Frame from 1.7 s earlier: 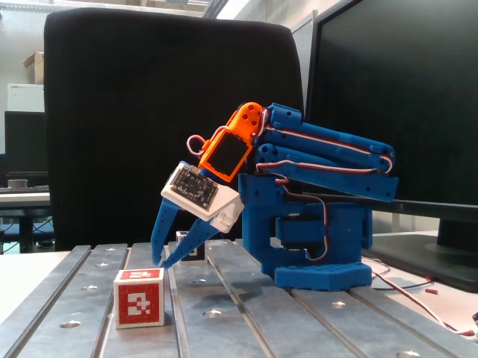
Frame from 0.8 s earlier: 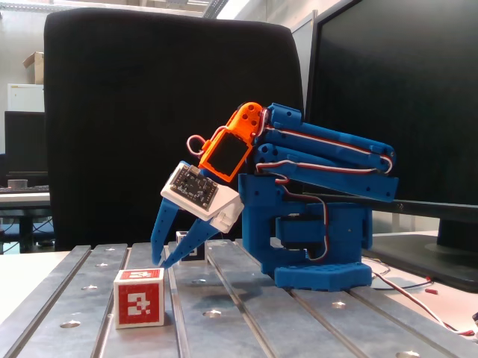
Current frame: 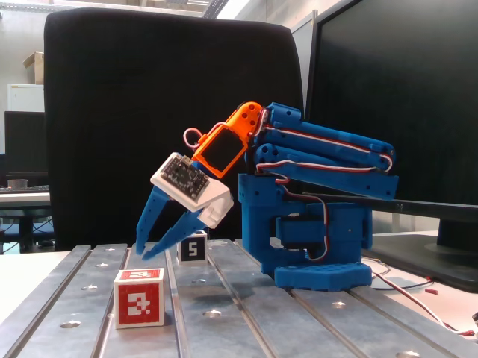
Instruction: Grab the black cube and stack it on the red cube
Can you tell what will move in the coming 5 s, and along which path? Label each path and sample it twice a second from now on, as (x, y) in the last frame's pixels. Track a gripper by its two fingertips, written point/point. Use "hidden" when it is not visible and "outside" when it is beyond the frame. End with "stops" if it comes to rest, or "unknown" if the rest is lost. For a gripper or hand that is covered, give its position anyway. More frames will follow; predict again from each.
gripper: (127, 244)/(127, 244) (119, 218)/(119, 218) (120, 200)/(120, 200) (145, 197)/(145, 197) (161, 218)/(161, 218) (181, 221)/(181, 221) (187, 221)/(186, 221) (185, 223)/(153, 226) (181, 228)/(141, 232) (180, 237)/(141, 240) (183, 249)/(143, 253)

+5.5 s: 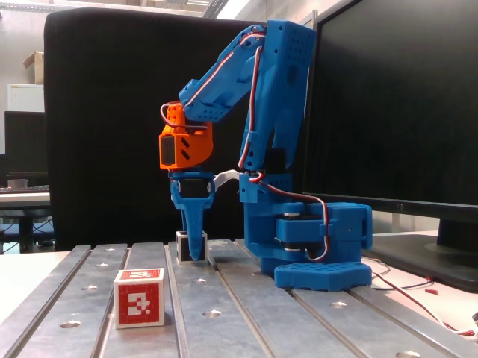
black cube with white edges: (192, 248) (192, 247) (192, 247) (192, 248) (192, 247) (185, 240) (150, 214) (114, 215) (114, 221) (128, 224) (139, 223)
gripper: (183, 254)/(143, 258) (183, 255)/(153, 258) (183, 255)/(158, 257) (183, 255)/(154, 258) (183, 255)/(157, 257) (178, 251)/(152, 253) (155, 225)/(126, 226) (129, 230)/(98, 229) (128, 237)/(101, 233) (131, 244)/(118, 238) (129, 246)/(138, 238)

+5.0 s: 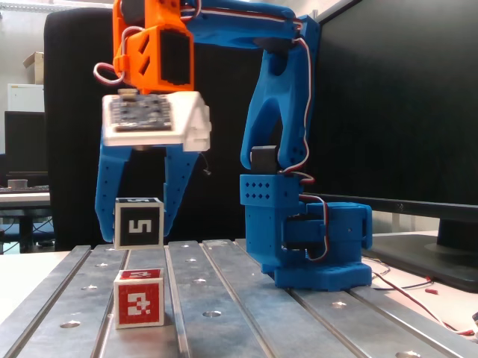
black cube with white edges: (139, 223) (146, 236) (142, 242) (145, 252) stops
gripper: (129, 246)/(138, 238) (133, 257)/(146, 248) (127, 263)/(142, 255) (131, 275)/(145, 263) (130, 278)/(144, 266) (135, 277)/(156, 258) (142, 231)/(164, 215) (124, 201)/(134, 195) (113, 198)/(112, 196) (115, 214)/(115, 210) (122, 224)/(122, 219)

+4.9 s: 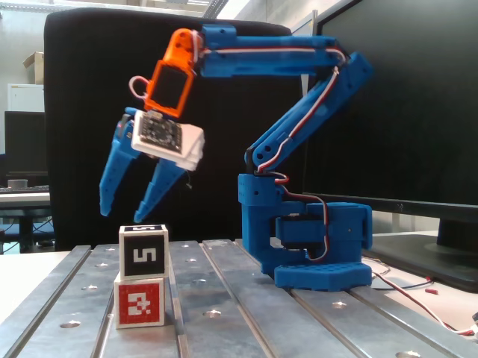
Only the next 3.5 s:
gripper: (120, 222)/(120, 218) (125, 224)/(125, 224) (124, 231)/(124, 231) (133, 247)/(133, 247) (144, 259)/(144, 259) (150, 262)/(150, 262) stops

